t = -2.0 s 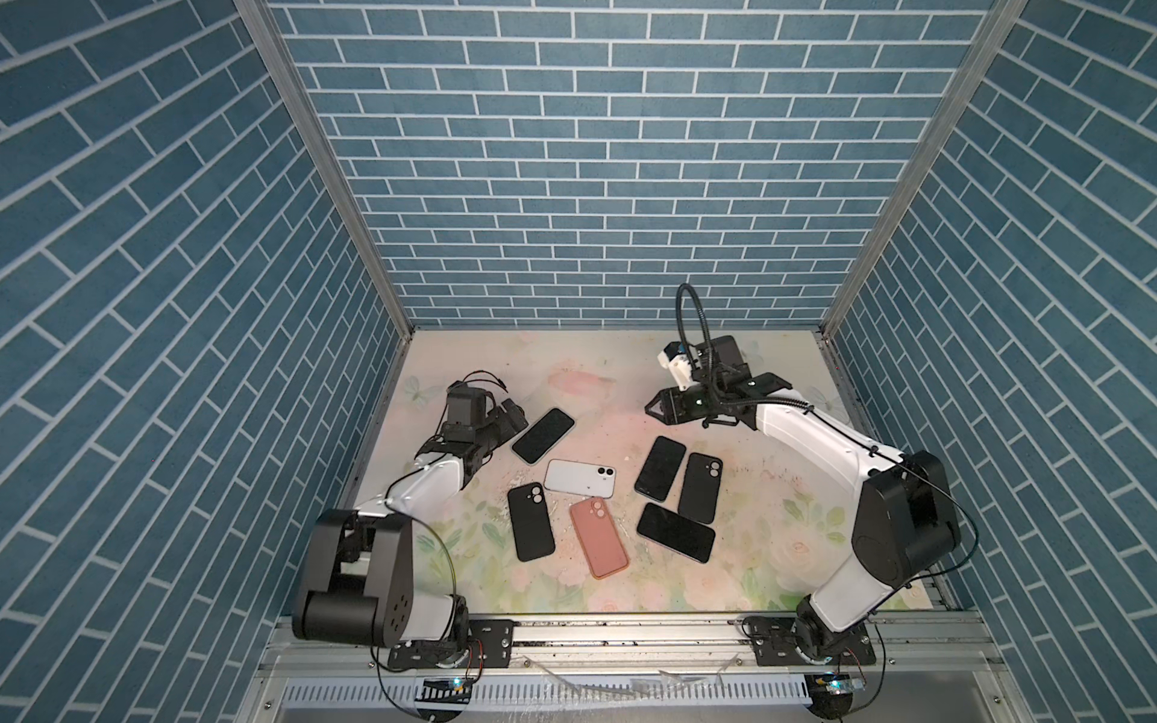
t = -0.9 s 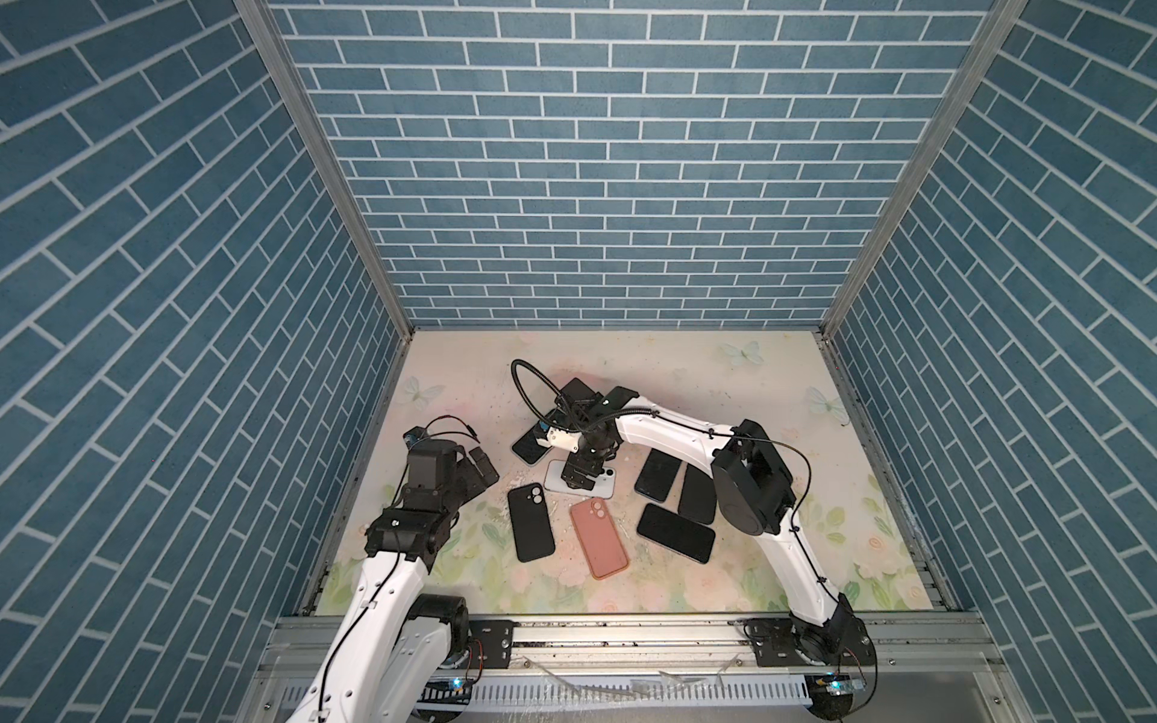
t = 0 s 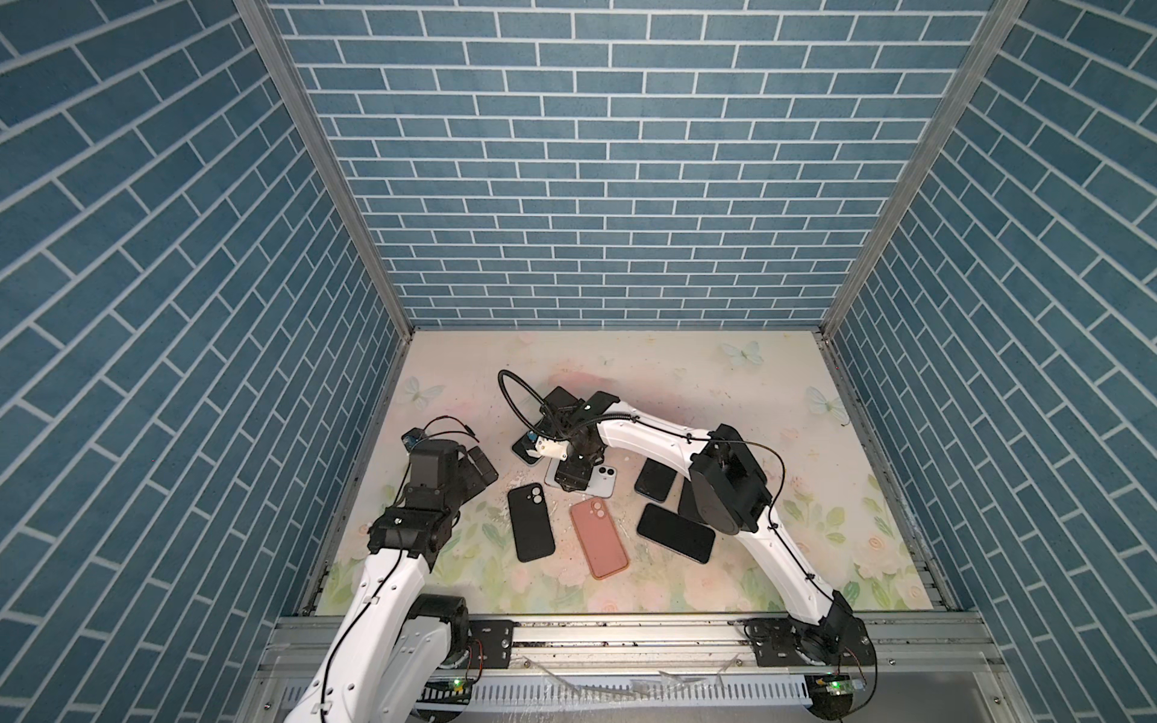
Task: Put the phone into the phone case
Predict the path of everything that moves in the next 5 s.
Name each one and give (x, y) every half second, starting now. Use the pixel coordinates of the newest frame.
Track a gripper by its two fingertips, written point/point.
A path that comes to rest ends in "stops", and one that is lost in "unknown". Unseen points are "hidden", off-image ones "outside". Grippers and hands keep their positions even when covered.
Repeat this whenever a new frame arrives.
white phone with black screen: (580, 477) (584, 472) (594, 454) (595, 449) (593, 447) (594, 445) (595, 441) (594, 418) (593, 383) (583, 371) (568, 377)
robot's left gripper: (443, 484)/(485, 457) (456, 474)/(498, 451) (496, 458)/(535, 445) (558, 478)/(592, 466) (591, 466)/(617, 456) (603, 460)/(611, 456) (605, 453)/(607, 452) (602, 442)/(605, 443) (581, 411)/(584, 413) (562, 376)/(564, 379) (540, 387)/(542, 389)
robot's right gripper: (566, 489)/(574, 462) (570, 479)/(580, 455) (580, 453)/(595, 436) (580, 444)/(596, 432) (576, 441)/(592, 431) (576, 439)/(592, 429) (581, 428)/(597, 419) (593, 397)/(617, 384) (645, 363)/(673, 353) (688, 417)/(719, 417) (678, 478)/(701, 477)

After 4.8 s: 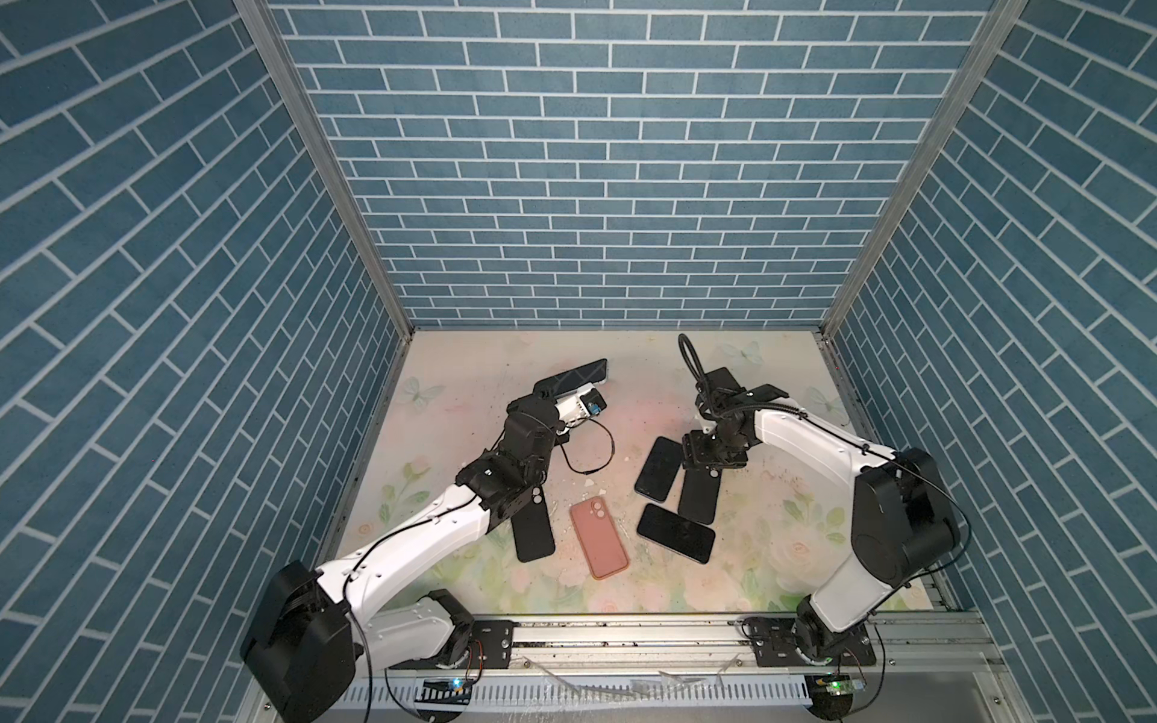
white phone with black screen: (571, 378) (564, 376) (566, 383) (548, 374) (527, 365) (525, 364) (534, 366) (558, 373) (582, 377) (603, 375) (620, 372)
black phone case: (700, 486) (700, 486) (712, 474) (701, 424) (654, 422) (633, 428) (620, 431) stops
robot's left gripper: (547, 387)/(549, 390) (539, 385)/(541, 388) (542, 391)/(544, 394) (520, 383)/(523, 385) (504, 379)/(507, 381) (502, 379)/(505, 381) (501, 378)/(504, 380) (523, 378)/(526, 381) (579, 401)/(581, 405) (592, 392)/(594, 395) (596, 374)/(597, 377)
robot's right gripper: (684, 466)/(713, 465) (683, 480)/(696, 479) (694, 470)/(695, 470) (682, 410)/(682, 410) (639, 435)/(639, 435) (620, 445)/(620, 445) (623, 448)/(619, 434) (668, 378)/(681, 360) (686, 348)/(700, 357) (679, 348)/(684, 374) (646, 350)/(647, 376)

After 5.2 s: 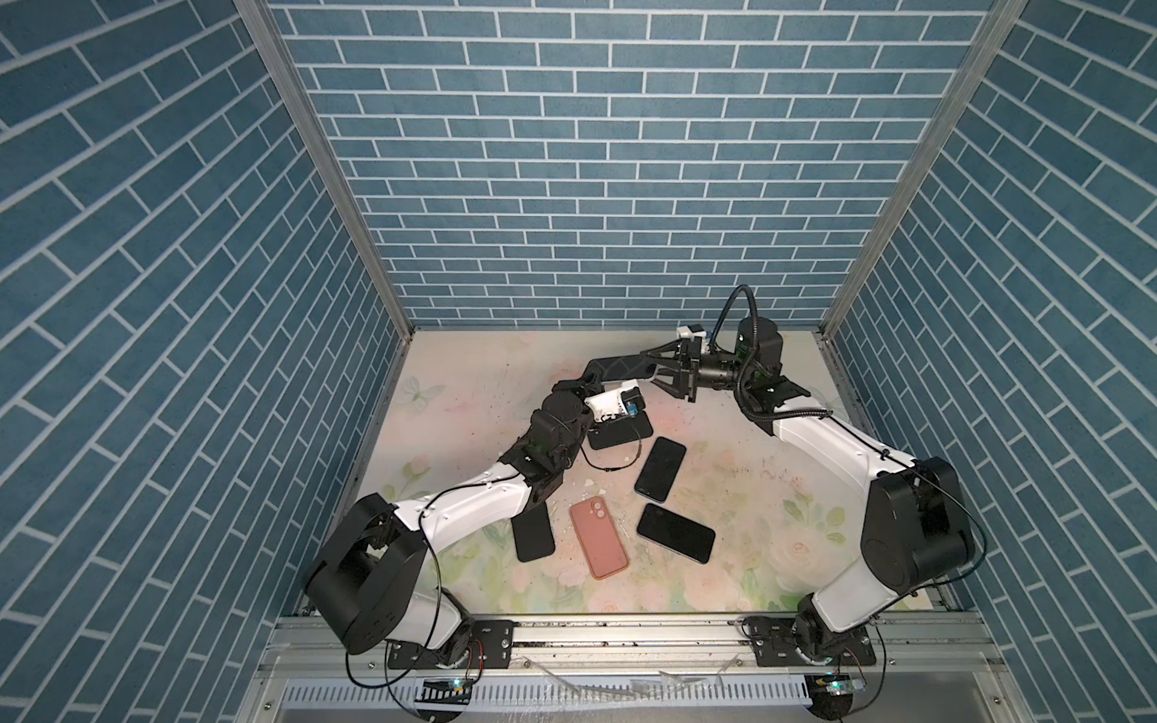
white phone with black screen: (620, 369) (622, 369) (648, 354) (658, 400) (631, 415) (621, 422) (619, 429) stops
robot's left gripper: (598, 369)/(600, 371) (599, 362)/(602, 370) (553, 337)/(587, 371) (508, 387)/(557, 391) (536, 428)/(574, 414) (548, 444)/(581, 427) (564, 449)/(595, 433) (578, 446)/(606, 430) (580, 454)/(608, 436) (578, 447)/(607, 431) (577, 438)/(605, 423)
robot's right gripper: (642, 354)/(642, 370) (640, 367)/(641, 370) (671, 345)/(672, 347) (664, 395)/(666, 396) (637, 403)/(638, 404) (631, 408)/(633, 409) (632, 424)/(633, 424) stops

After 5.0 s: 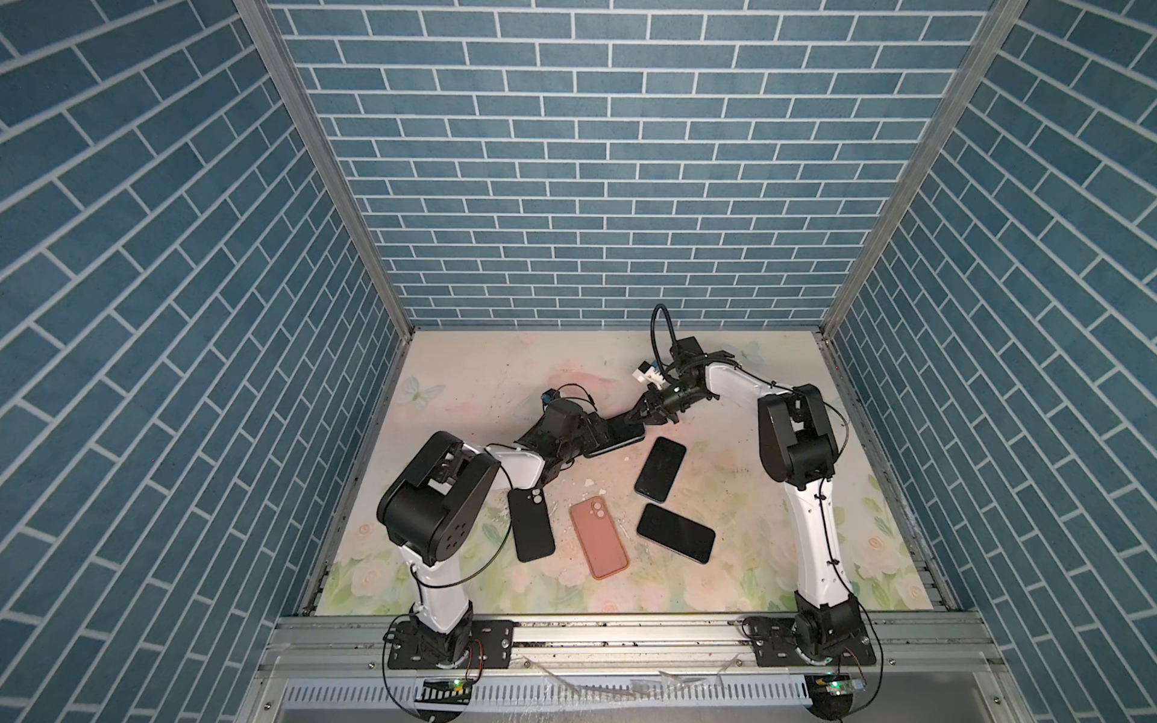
robot's right gripper: (626, 423)/(627, 424) (627, 430)/(634, 433) (628, 428)/(641, 432) (635, 427)/(655, 429) (637, 426)/(654, 426) (640, 423)/(658, 419) (640, 424)/(661, 418) (646, 430)/(666, 425) (644, 431)/(663, 428) stops

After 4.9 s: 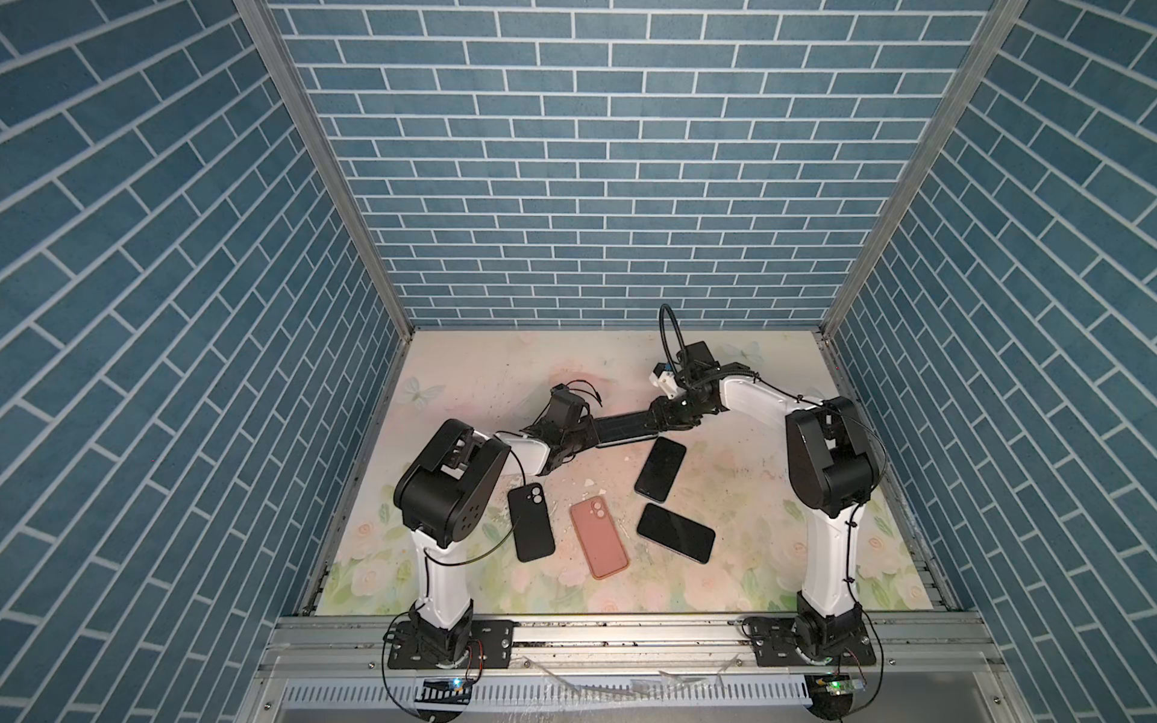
robot's right gripper: (642, 427)/(655, 427) (638, 410)/(649, 409) (641, 423)/(653, 422) (644, 408)/(667, 405) (639, 413)/(662, 409) (640, 417)/(653, 413) (644, 417)/(653, 413) (642, 435)/(661, 431) (647, 428)/(665, 428) (640, 423)/(656, 425) (639, 422)/(654, 425)

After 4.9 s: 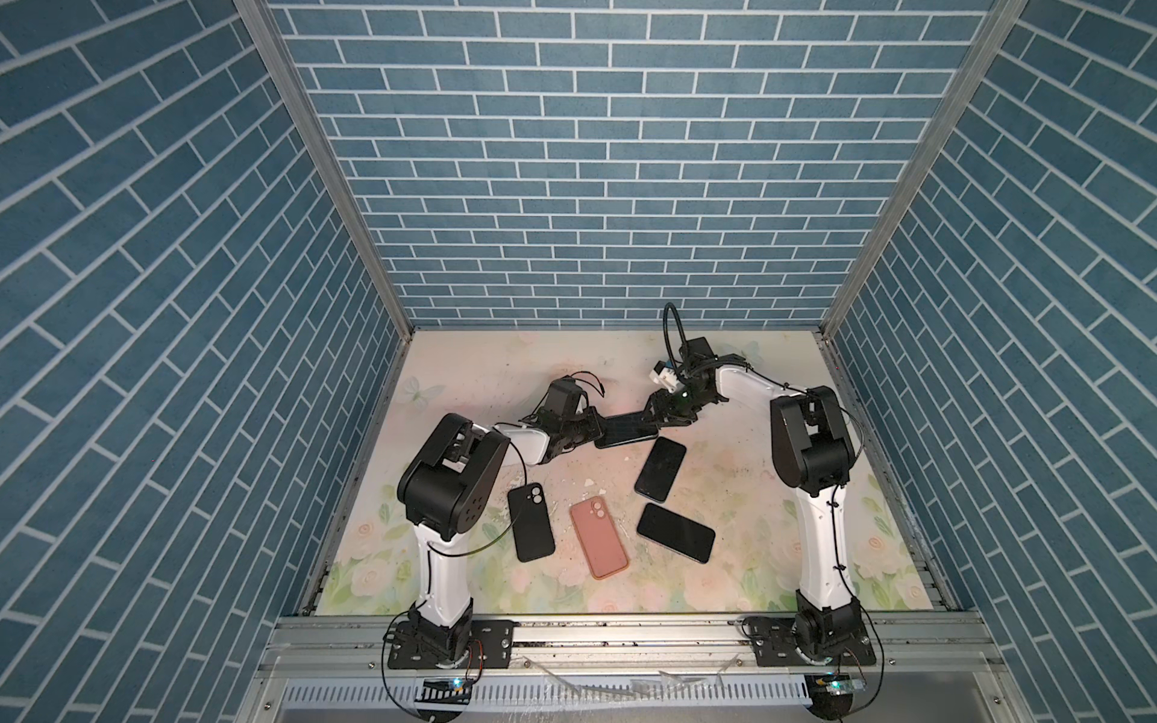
robot's right gripper: (638, 423)/(654, 425) (638, 422)/(653, 425) (638, 421)/(651, 425) (640, 421)/(650, 427) (642, 409)/(648, 414) (645, 413)/(652, 418) (648, 417)/(656, 422) (648, 418)/(657, 422) (648, 418)/(657, 422) (647, 416)/(657, 422) (667, 382)/(678, 389)

